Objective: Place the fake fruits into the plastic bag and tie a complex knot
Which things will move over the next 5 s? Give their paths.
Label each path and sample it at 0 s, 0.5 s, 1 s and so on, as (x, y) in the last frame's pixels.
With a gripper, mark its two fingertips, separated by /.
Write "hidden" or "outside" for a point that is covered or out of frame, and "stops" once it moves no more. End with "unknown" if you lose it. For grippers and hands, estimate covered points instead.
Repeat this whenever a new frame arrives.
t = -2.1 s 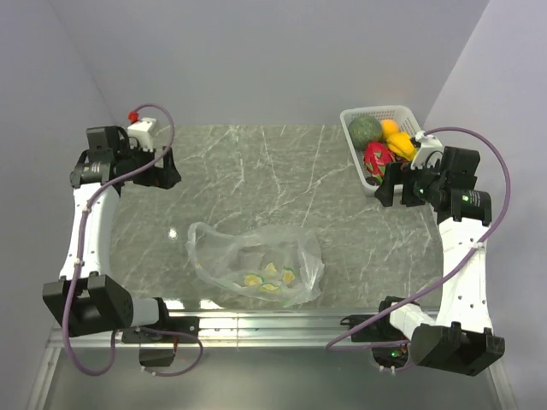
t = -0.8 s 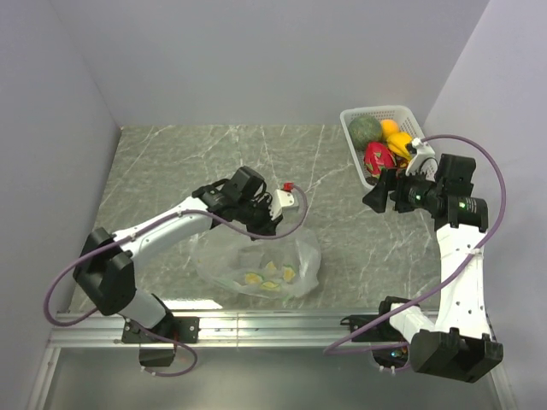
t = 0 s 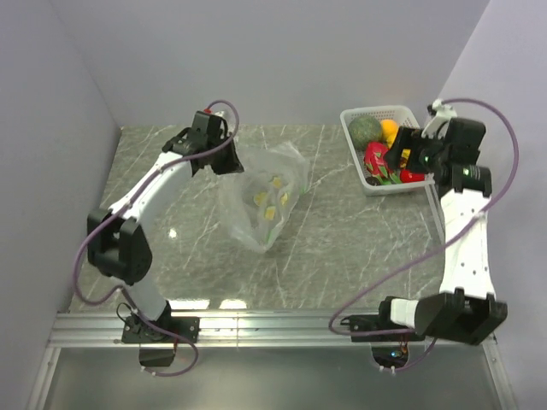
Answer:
clear plastic bag: (264, 195) (266, 191) (268, 192) (272, 195) (274, 196) (274, 197) (274, 197) (273, 198) (273, 200) (272, 204) (269, 206)
red dragon fruit with green leaves: (380, 162) (380, 162) (380, 162) (380, 162) (381, 162) (384, 155) (377, 154) (346, 187) (295, 203) (270, 192) (271, 215)
yellow banana bunch: (405, 149) (405, 149) (405, 149) (405, 149) (404, 150) (396, 151) (383, 154) stops
robot's left gripper: (243, 170)/(243, 170) (246, 173)/(246, 173) (250, 175)/(250, 175) (253, 176)/(253, 176) (254, 179)/(254, 179) (255, 179)/(255, 179) (255, 180)/(255, 180) (256, 180)/(256, 180) (256, 183)/(256, 183) (250, 181)/(250, 181) (246, 174)/(247, 174)
robot's right gripper: (385, 157)/(412, 159) (399, 138)/(422, 139) (374, 148)/(399, 146) (369, 158)/(393, 156) (373, 157)/(389, 156) (379, 150)/(398, 151) (377, 142)/(397, 143) (339, 190)/(356, 183) (293, 188)/(307, 179) (268, 204)/(283, 199) (268, 216)/(288, 204)

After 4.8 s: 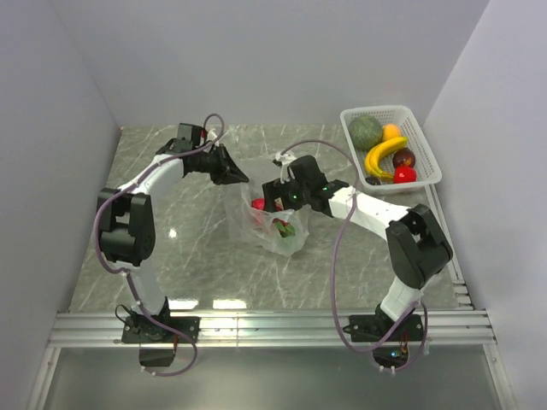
yellow banana bunch: (382, 157) (382, 157) (382, 157) (382, 157) (382, 158) (381, 160) (366, 161) (338, 165) (296, 162) (276, 184) (268, 190)
bright red apple: (405, 175) hidden (405, 175) (405, 175) (404, 175) (400, 174) (400, 172) (395, 171) (401, 174) stops
robot's left gripper: (248, 180)/(248, 180) (245, 176)/(246, 176) (247, 181)/(249, 180) (247, 180)/(249, 179) (247, 180)/(249, 179) (248, 180)/(249, 179) (248, 180)/(250, 179) (250, 179)/(252, 178) (254, 181)/(256, 180) (254, 170)/(256, 168) (253, 166)/(254, 165)
robot's right gripper: (264, 213)/(285, 203) (276, 211)/(292, 191) (370, 142)/(397, 146) (370, 147)/(390, 150) (364, 165)/(383, 166) (367, 171)/(375, 172) (378, 134)/(388, 135) (342, 184)/(348, 177) (295, 192)/(301, 182) (270, 216)/(275, 207) (272, 215)/(277, 208)

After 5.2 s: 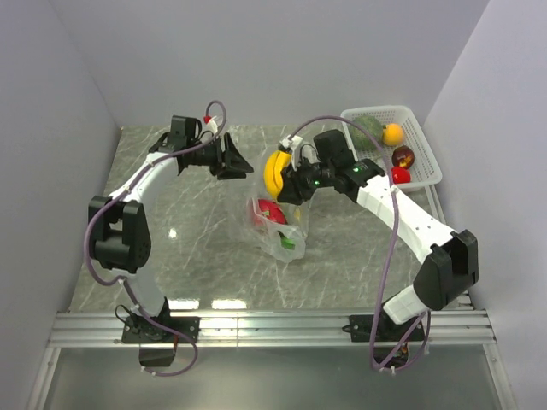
yellow banana bunch: (277, 173) (277, 179) (270, 186) (256, 195) (241, 204) (240, 209) (239, 214) (238, 220) stops
bright red apple: (399, 177) (398, 177) (397, 177) (397, 177) (397, 177) (397, 177) (397, 177) (397, 177) (396, 177) (394, 177) (356, 179)
robot's left gripper: (246, 176)/(253, 170) (251, 194)/(260, 193) (257, 194)/(257, 194) (254, 190)/(254, 190) (247, 190)/(247, 190) (240, 189)/(240, 189) (239, 186)/(239, 186) stops
robot's right gripper: (278, 199)/(283, 192) (279, 206)/(284, 199) (282, 207)/(287, 200) (261, 209)/(266, 202) (243, 226)/(247, 219) (255, 229)/(268, 209) (308, 207)/(319, 189) (391, 143)/(417, 145) (387, 164)/(412, 167) (381, 179)/(401, 182) (381, 152)/(402, 154)

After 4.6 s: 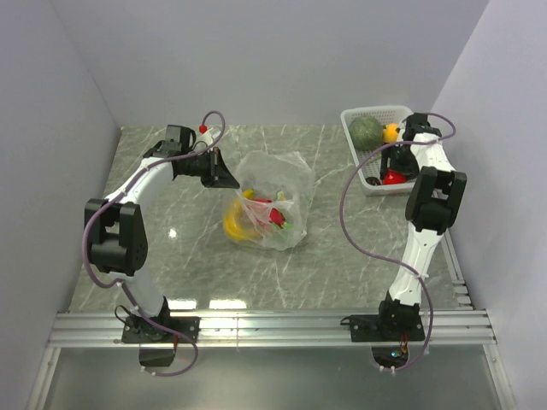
bright red apple: (394, 177) (347, 179) (301, 182) (275, 182) (263, 181) stops
small dark brown fruit: (373, 181) hidden hidden hidden (373, 181) (373, 181) (373, 181) (375, 180) (376, 179) hidden (281, 189)
robot's right gripper: (381, 179)/(401, 181) (378, 146)/(399, 147) (288, 201)/(303, 189) (249, 172)/(268, 161) (275, 204)/(293, 189) (371, 149)/(390, 150) (370, 173)/(388, 175) (367, 186)/(382, 187) (369, 158)/(384, 159) (284, 172)/(295, 163) (268, 178)/(280, 170)

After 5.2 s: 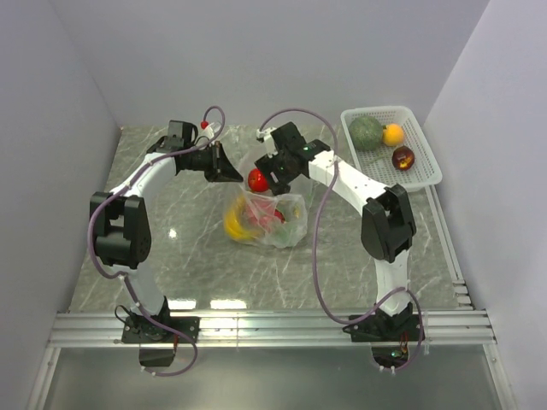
small dark brown fruit: (281, 189) (286, 204) stops
dark maroon apple: (403, 158) hidden (403, 158) (402, 158) (402, 158) (402, 157) (399, 159) (369, 126) (282, 167) (274, 177) (278, 181)
robot's right gripper: (270, 187)/(288, 175) (293, 152)/(314, 140) (389, 126)/(414, 130) (391, 142)/(416, 147) (389, 152)/(412, 158) (392, 157)/(414, 163) (390, 159)/(410, 165) (364, 134)/(385, 133) (273, 183)/(289, 172) (273, 196)/(290, 184) (272, 198)/(293, 183)

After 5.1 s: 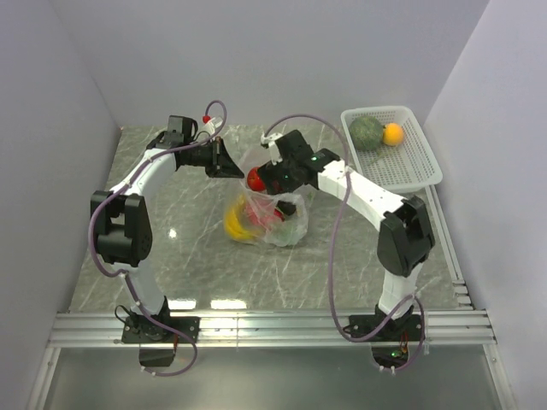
round orange fruit: (392, 134) hidden (392, 134) (392, 134) (392, 134) (392, 134) (392, 136) (395, 145) stops
robot's right gripper: (271, 195)/(293, 181) (322, 138)/(346, 130) (379, 119)/(402, 127) (395, 105)/(411, 114) (389, 112)/(407, 122) (389, 125)/(407, 130) (391, 127)/(406, 127) (387, 158)/(403, 157) (388, 130)/(413, 129) (388, 137)/(413, 136) (385, 144)/(409, 142)

